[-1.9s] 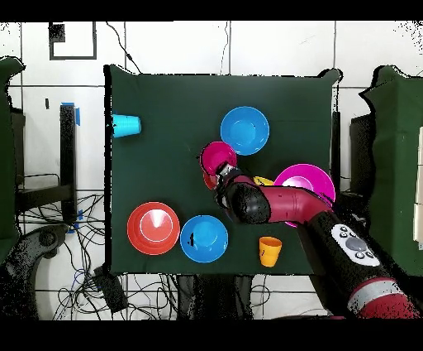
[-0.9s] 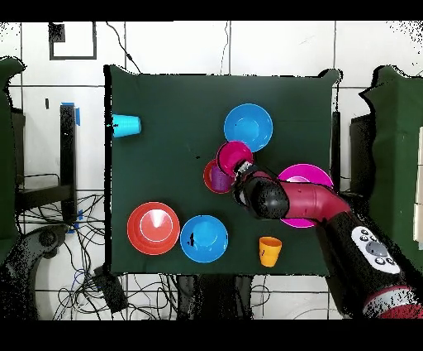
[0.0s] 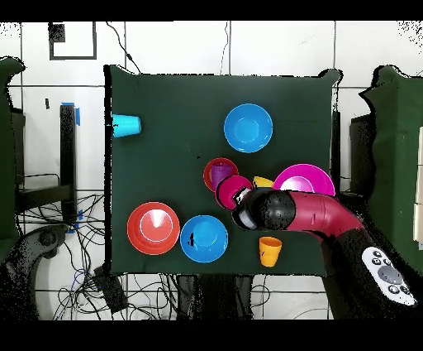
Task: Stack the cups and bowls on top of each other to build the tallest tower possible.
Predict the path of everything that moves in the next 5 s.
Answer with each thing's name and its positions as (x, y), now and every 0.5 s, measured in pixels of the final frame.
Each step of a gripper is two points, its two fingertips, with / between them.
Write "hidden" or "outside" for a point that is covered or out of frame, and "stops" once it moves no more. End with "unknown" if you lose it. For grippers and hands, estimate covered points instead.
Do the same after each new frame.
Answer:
small pink bowl: (234, 193) (234, 193) (217, 181) (181, 176) (164, 177) (175, 184) (198, 188) (232, 190) (240, 194) (241, 197) (241, 198)
small red bowl: (221, 175) (221, 175) (221, 175) (221, 175) (221, 175) (221, 175) (230, 172) (245, 164) stops
purple cup: (221, 178) (221, 178) (221, 178) (221, 178) (221, 178) (221, 178) (230, 173) (245, 165) stops
robot gripper: (241, 197)/(245, 202) (241, 198)/(245, 203) (223, 188)/(227, 193) (186, 185)/(190, 190) (169, 186)/(172, 191) (178, 192)/(181, 196) (204, 191)/(207, 196) (236, 185)/(244, 193) (237, 177)/(247, 188) (226, 183)/(237, 195) (230, 178)/(241, 189)

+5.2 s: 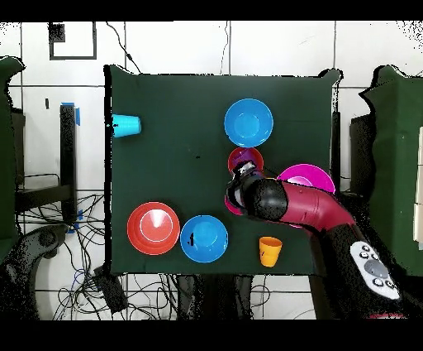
robot gripper: (238, 168)/(249, 180) (244, 159)/(255, 170) (242, 158)/(253, 169) (241, 158)/(252, 169) (243, 160)/(254, 171) (244, 159)/(256, 170) (242, 156)/(253, 167) (231, 156)/(242, 167) (226, 159)/(237, 170) stops

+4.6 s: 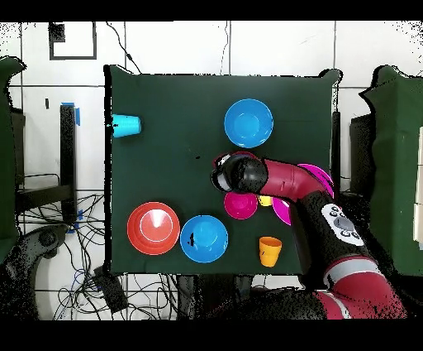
robot gripper: (220, 163)/(231, 174) (224, 160)/(235, 171) (232, 154)/(243, 165) (236, 147)/(247, 158) (237, 146)/(248, 157) (237, 150)/(248, 161) (237, 153)/(248, 164) stops

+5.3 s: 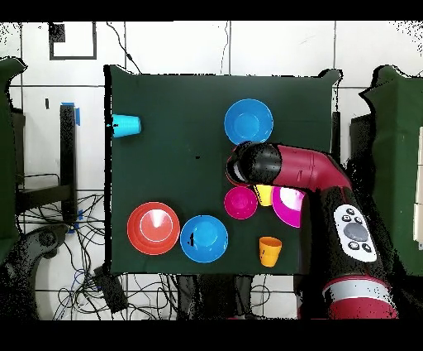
blue bowl: (249, 123) (249, 123) (249, 123) (249, 123) (249, 123) (249, 123) (248, 123) (247, 123) (241, 121) (240, 127) (239, 127)
robot gripper: (238, 154)/(249, 166) (234, 142)/(246, 153) (228, 133)/(240, 144) (224, 137)/(235, 149) (228, 160)/(239, 172) (236, 163)/(246, 174) (236, 141)/(246, 152) (231, 123)/(241, 134) (221, 132)/(231, 143) (233, 136)/(243, 148) (235, 127)/(243, 138)

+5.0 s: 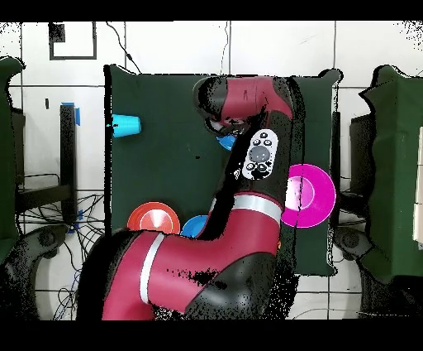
robot gripper: (235, 127)/(243, 138) (233, 121)/(240, 133) (221, 122)/(225, 134) (230, 129)/(229, 136) (256, 137)/(250, 142) (255, 152)/(250, 157) (245, 165)/(241, 169) (246, 168)/(242, 172) (249, 170)/(245, 173) (244, 171)/(240, 174) (233, 170)/(231, 174)

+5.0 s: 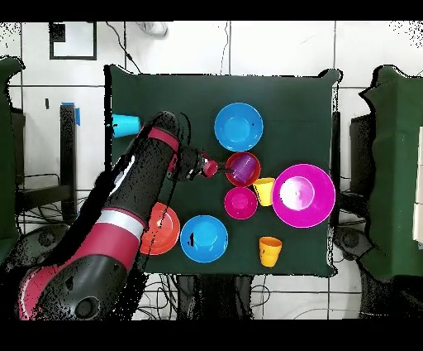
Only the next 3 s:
robot gripper: (233, 170)/(231, 174) (231, 170)/(229, 174) (234, 170)/(231, 171) (232, 169)/(228, 159) (227, 173)/(221, 159) (230, 184)/(223, 170) (235, 189)/(227, 177)

